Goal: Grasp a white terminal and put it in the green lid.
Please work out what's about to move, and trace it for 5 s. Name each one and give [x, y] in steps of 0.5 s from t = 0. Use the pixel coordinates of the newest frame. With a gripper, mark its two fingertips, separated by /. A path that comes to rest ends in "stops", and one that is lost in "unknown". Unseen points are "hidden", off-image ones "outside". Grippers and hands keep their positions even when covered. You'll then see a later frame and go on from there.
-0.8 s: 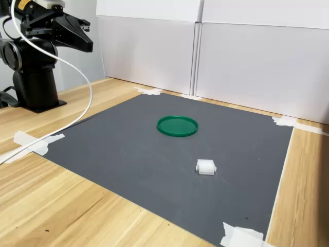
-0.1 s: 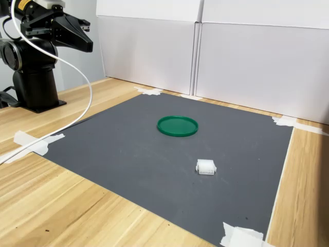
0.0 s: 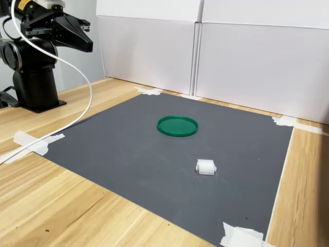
black robot gripper: [90, 48]/[92, 47] [95, 50]/[97, 49] [109, 23]/[112, 22] [138, 10]/[140, 9] [168, 25]/[168, 24] [187, 59]/[186, 58] [194, 103]/[192, 101] [201, 126]/[194, 118] [208, 145]/[195, 130] [210, 163]/[196, 145] [210, 178]/[198, 159]

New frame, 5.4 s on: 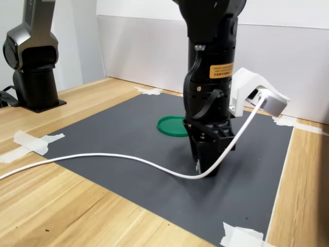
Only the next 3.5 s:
white terminal block: [206, 167] [210, 134] [198, 128] [185, 123] [175, 119] [174, 120] stops
black robot gripper: [209, 176]/[202, 164] [214, 140]/[206, 131] [202, 134]/[194, 127] [189, 128]/[182, 122] [179, 117]/[172, 112] [180, 87]/[171, 83] [180, 57]/[171, 54] [180, 39]/[171, 36]

